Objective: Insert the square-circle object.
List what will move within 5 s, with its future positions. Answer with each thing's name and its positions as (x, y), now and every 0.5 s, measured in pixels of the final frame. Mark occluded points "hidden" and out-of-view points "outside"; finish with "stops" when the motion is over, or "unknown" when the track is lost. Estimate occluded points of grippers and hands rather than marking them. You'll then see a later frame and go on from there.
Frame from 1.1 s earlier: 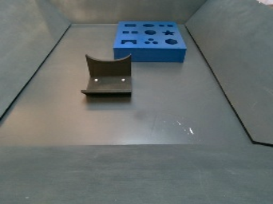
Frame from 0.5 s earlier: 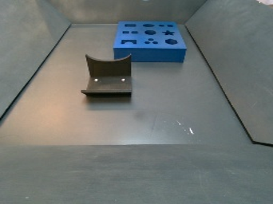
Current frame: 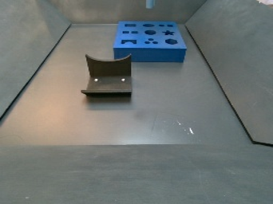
light blue two-pronged peg: (150, 4) (150, 6) (150, 7) (152, 8) (160, 9) (164, 10) (167, 11) (171, 11) (170, 12) (170, 13) (170, 14)

